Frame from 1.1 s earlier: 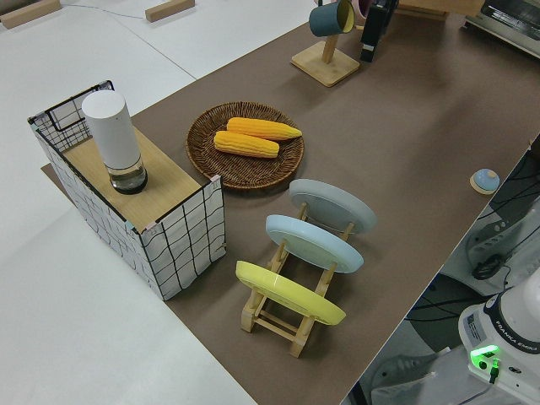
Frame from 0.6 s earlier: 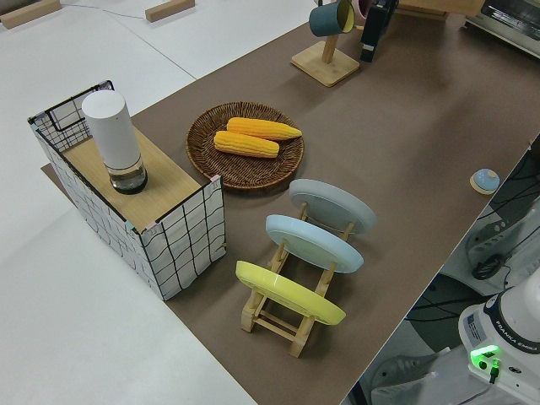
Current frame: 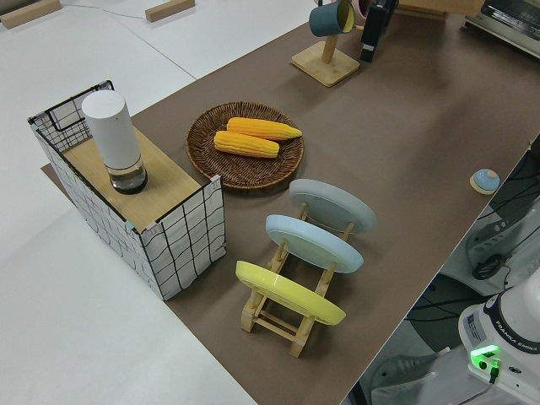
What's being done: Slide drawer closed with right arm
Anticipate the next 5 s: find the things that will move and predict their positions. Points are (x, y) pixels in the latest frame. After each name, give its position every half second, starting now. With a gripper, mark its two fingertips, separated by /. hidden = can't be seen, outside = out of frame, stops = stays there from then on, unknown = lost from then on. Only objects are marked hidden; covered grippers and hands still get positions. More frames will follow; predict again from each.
right gripper: outside outside outside outside outside outside (447, 24)/(450, 22) (443, 17)/(446, 15) (439, 9)/(441, 8) outside outside

